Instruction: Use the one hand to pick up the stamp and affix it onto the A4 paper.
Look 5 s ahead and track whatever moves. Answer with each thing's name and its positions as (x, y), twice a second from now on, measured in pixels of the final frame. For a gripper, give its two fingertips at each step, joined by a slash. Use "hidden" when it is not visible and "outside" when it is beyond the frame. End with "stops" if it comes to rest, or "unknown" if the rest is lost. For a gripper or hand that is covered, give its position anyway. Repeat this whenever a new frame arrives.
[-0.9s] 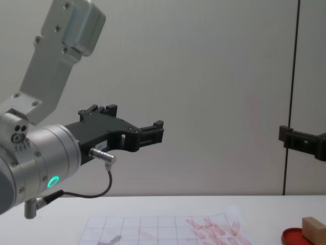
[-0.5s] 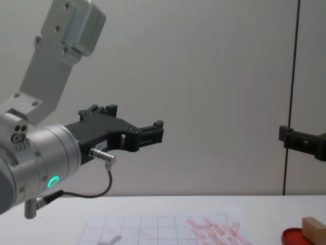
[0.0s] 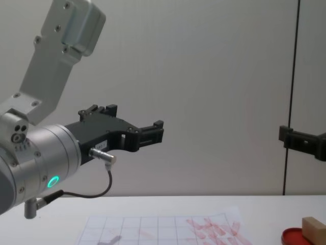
wooden block stamp: (315, 231) (315, 231) (315, 231) (315, 231) (315, 231) (315, 231) (315, 231) (307, 221) (280, 209) (248, 215) (226, 221)
right gripper: (283, 133)/(325, 125) (290, 141)/(325, 133) (304, 177)/(325, 170) (308, 206)/(325, 200) (299, 226)/(325, 221) (303, 230)/(325, 225) (307, 232)/(324, 228) (299, 222)/(316, 219) (274, 210)/(291, 207) (242, 216)/(258, 213) (220, 223)/(236, 220)

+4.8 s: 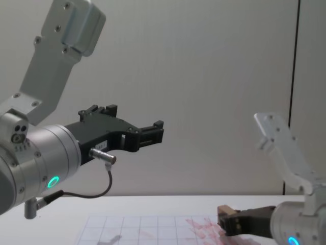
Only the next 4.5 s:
wooden block stamp: (228, 219) (223, 225) (219, 230) (218, 222) (223, 206) (251, 210) (278, 215) (296, 220) (299, 224) (302, 228)
right gripper: (222, 220)/(238, 217) (217, 228)/(232, 224) (212, 234)/(228, 230) (212, 226)/(227, 223) (217, 208)/(231, 205) (244, 213)/(259, 210) (272, 218)/(287, 215) (289, 215)/(307, 212) (292, 202)/(315, 198) (295, 188)/(323, 183)

